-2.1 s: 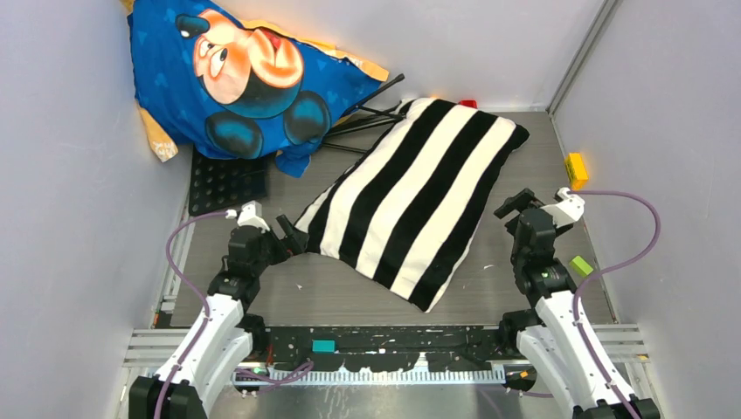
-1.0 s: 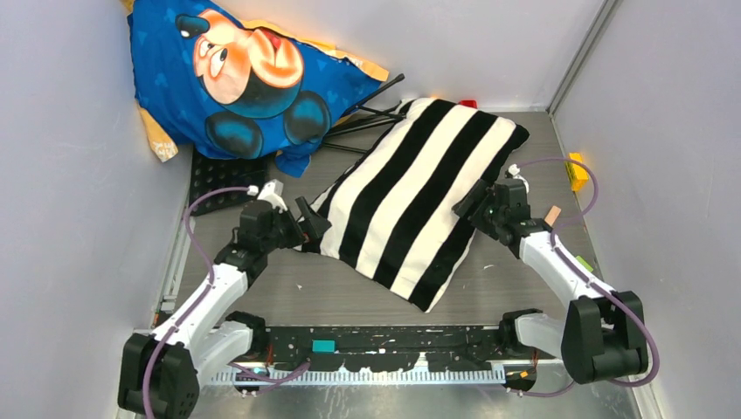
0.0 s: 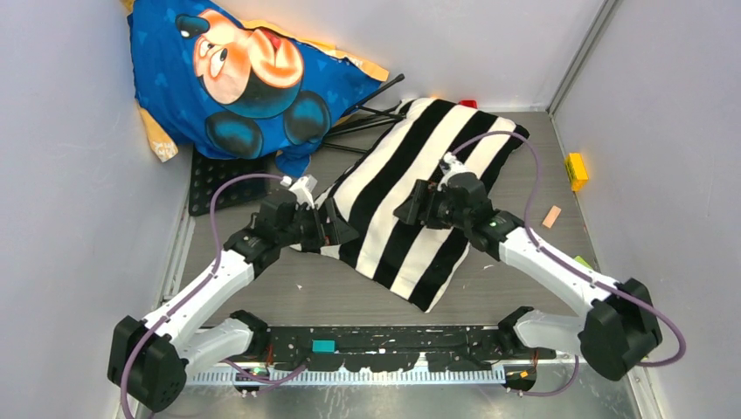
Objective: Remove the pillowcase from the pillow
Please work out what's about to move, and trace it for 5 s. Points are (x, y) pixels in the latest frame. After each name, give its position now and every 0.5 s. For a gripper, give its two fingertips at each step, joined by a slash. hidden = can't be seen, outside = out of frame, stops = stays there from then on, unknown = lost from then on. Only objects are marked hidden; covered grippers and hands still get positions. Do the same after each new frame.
black and white striped pillowcase: (412, 199) (412, 199) (405, 196) (386, 188) (385, 189) (384, 189) (384, 187) (388, 182) (415, 180) (423, 185) (394, 185)
white pillow with yellow edge: (412, 199) (412, 199) (405, 196) (386, 188) (385, 189) (384, 189) (384, 187) (388, 182) (415, 180) (423, 185) (397, 185)
robot's left gripper: (332, 237)/(357, 233) (325, 239)/(352, 234) (307, 238)/(332, 226) (304, 241)/(329, 229) (333, 234)/(365, 239) (340, 241)/(370, 258) (342, 242)/(359, 250) (340, 225)/(341, 226) (330, 163)/(332, 163) (315, 165)/(339, 154) (274, 166)/(307, 156)
robot's right gripper: (396, 212)/(420, 215) (453, 216)/(477, 232) (419, 224)/(438, 232) (370, 222)/(392, 225) (464, 185)/(487, 203) (492, 189)/(507, 215) (492, 173)/(504, 197) (502, 168)/(502, 168) (549, 101)/(549, 102) (522, 74)/(537, 97) (455, 130)/(480, 145)

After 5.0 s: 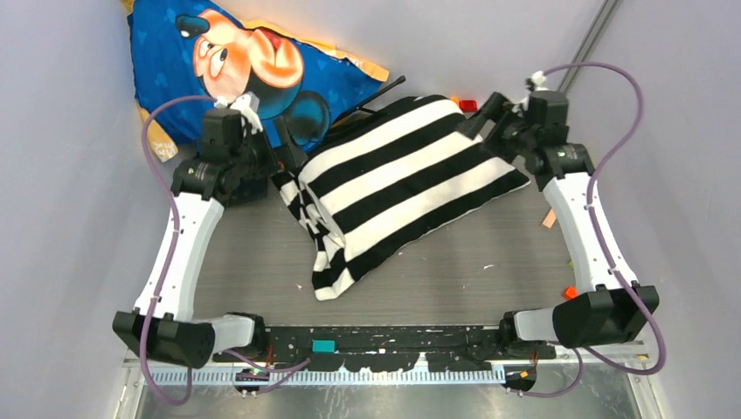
robot's left gripper: (274, 164)/(307, 155) (302, 217)/(311, 212) (318, 220)/(323, 216) (316, 247)/(320, 244) (314, 231)/(326, 223) (305, 222)/(321, 205) (310, 211)/(318, 197) (326, 220)/(337, 205) (336, 199)/(336, 199) (334, 193)/(335, 193) (331, 188)/(332, 187)
robot's right gripper: (457, 129)/(481, 145) (366, 199)/(392, 195) (338, 227)/(362, 215) (357, 216)/(358, 216) (361, 212)/(361, 212) (359, 213)/(359, 213) (357, 214)/(357, 214) (356, 213)/(356, 213) (351, 215)/(365, 212) (346, 246)/(367, 237) (366, 239)/(374, 237)

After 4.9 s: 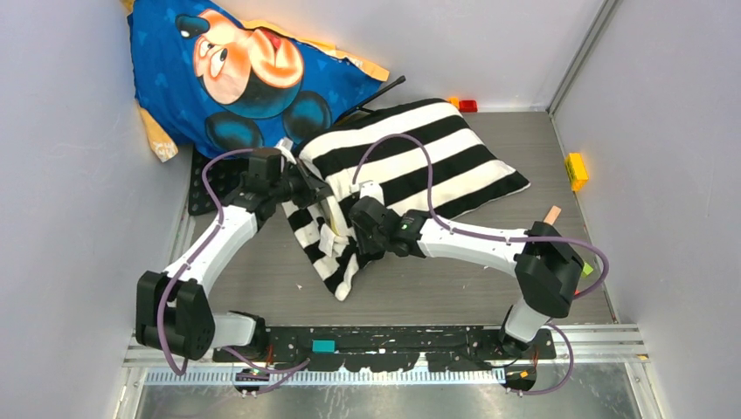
black and white striped pillowcase: (398, 184) (401, 174) (404, 173) (409, 169) (419, 163) (425, 163) (435, 168) (437, 170) (437, 171) (441, 172) (444, 175)
white pillow with yellow edge: (398, 182) (397, 174) (398, 174) (399, 171) (397, 169) (403, 178) (414, 190) (417, 192) (417, 189) (419, 185) (424, 186)
robot's left gripper: (334, 191)/(335, 190) (328, 177)/(328, 176) (334, 173)/(334, 172) (339, 166)/(340, 166) (330, 154)/(330, 153) (339, 176)/(339, 175) (365, 213)/(366, 213) (364, 216)/(365, 215) (321, 189)/(335, 180) (310, 208)/(325, 201) (319, 198)/(333, 194)
robot's right gripper: (361, 242)/(372, 238) (389, 221)/(393, 221) (354, 247)/(381, 236) (391, 229)/(393, 229) (417, 219)/(419, 219) (429, 215)/(454, 217) (398, 207)/(421, 198) (362, 249)/(385, 227) (393, 225)/(393, 225) (406, 215)/(407, 214) (410, 212)/(411, 212)

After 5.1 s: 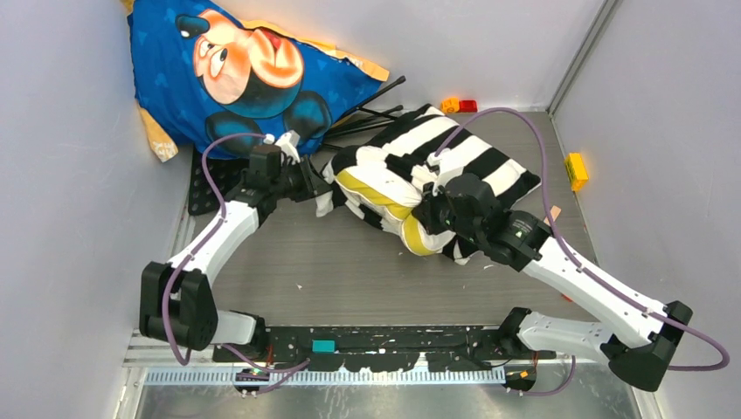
black and white striped pillowcase: (445, 176) (460, 186) (465, 199) (461, 207) (455, 215) (455, 215) (454, 217) (449, 226) (434, 213) (427, 212) (421, 206)
white pillow with yellow edge: (426, 186) (435, 193) (438, 205) (424, 219) (405, 236) (405, 236) (402, 236) (383, 231) (364, 221) (364, 220) (358, 213)
small tan wooden block: (551, 216) (551, 216) hidden hidden (551, 233) hidden hidden hidden hidden (551, 233) (551, 233)
robot's left gripper: (325, 189)/(331, 187) (334, 163)/(336, 163) (338, 188)/(339, 188) (313, 180)/(334, 173) (303, 216)/(324, 203) (327, 265)/(350, 250) (345, 261)/(361, 248) (323, 232)/(324, 231) (304, 220)/(305, 219) (306, 214)/(307, 213) (304, 204)/(305, 203)
robot's right gripper: (415, 211)/(415, 211) (431, 212)/(432, 212) (444, 217)/(445, 216) (371, 240)/(390, 225) (373, 219)/(402, 204) (374, 225)/(396, 215) (385, 215)/(386, 215) (428, 186)/(428, 186) (437, 173)/(454, 175) (382, 222)/(410, 212) (393, 230)/(423, 219)

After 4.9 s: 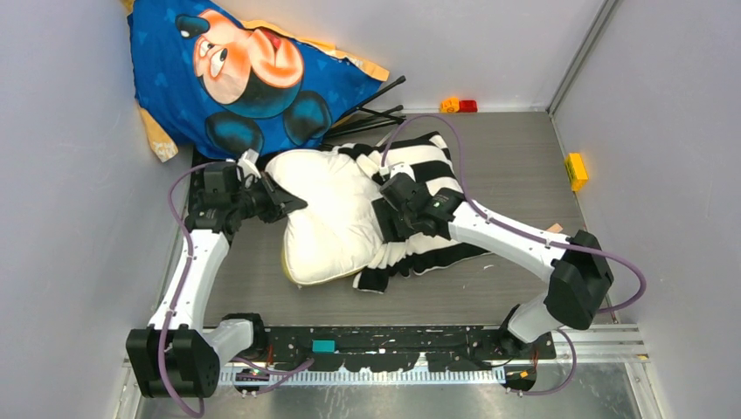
black and white striped pillowcase: (421, 209) (418, 197) (419, 197) (416, 198) (413, 199) (413, 199) (412, 199) (424, 203) (435, 208) stops
white pillow with yellow edge: (359, 214) (357, 209) (356, 212) (355, 217) (358, 225) (359, 226) (359, 226) (357, 225) (353, 226) (357, 228) (358, 231)
robot's left gripper: (304, 204)/(305, 203) (293, 203)/(294, 202) (295, 211)/(296, 210) (292, 222)/(294, 222) (305, 236)/(307, 236) (306, 240)/(308, 240) (306, 239)/(308, 239) (305, 239)/(307, 239) (298, 234)/(300, 235) (302, 236)/(304, 236) (301, 241)/(302, 241)
robot's right gripper: (388, 231)/(418, 220) (434, 210)/(466, 208) (444, 193)/(479, 197) (418, 160)/(452, 163) (419, 175)/(450, 182) (397, 173)/(427, 172) (360, 186)/(387, 171) (375, 168)/(391, 160) (430, 157)/(444, 158) (441, 146)/(472, 151) (430, 186)/(463, 186)

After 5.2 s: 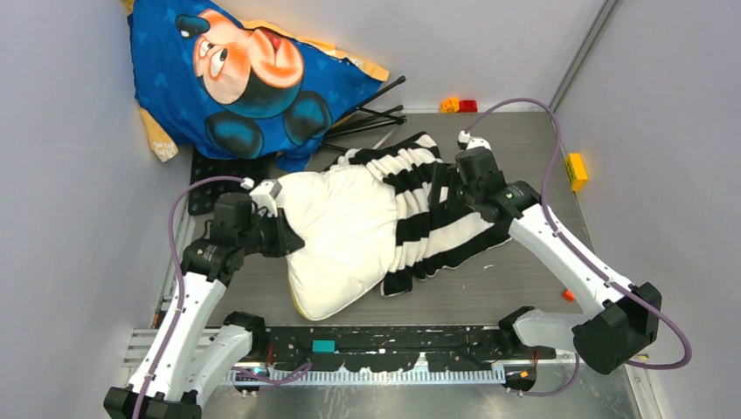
black and white striped pillowcase: (433, 212) (426, 211) (428, 208) (426, 199) (428, 196) (427, 196) (430, 198) (430, 198) (430, 198) (435, 204) (440, 211)
white pillow with yellow edge: (358, 231) (358, 231) (356, 227) (349, 217) (347, 218) (353, 231) (350, 234) (350, 234) (350, 233) (348, 222) (339, 229)
robot's left gripper: (301, 242)/(302, 242) (301, 242)/(302, 242) (296, 231)/(298, 231) (271, 207)/(272, 206) (265, 215)/(292, 206) (312, 212)/(345, 229) (356, 242)/(381, 272) (373, 243)/(396, 273) (376, 252)/(378, 255) (347, 226)/(348, 226) (310, 230)/(311, 230)
robot's right gripper: (429, 199)/(461, 201) (396, 229)/(428, 223) (410, 237)/(442, 232) (455, 214)/(480, 221) (445, 217)/(445, 217) (445, 218)/(446, 219) (454, 229)/(455, 230) (454, 231)/(454, 232) (455, 230)/(456, 231) (464, 220)/(465, 220) (476, 216)/(482, 219)

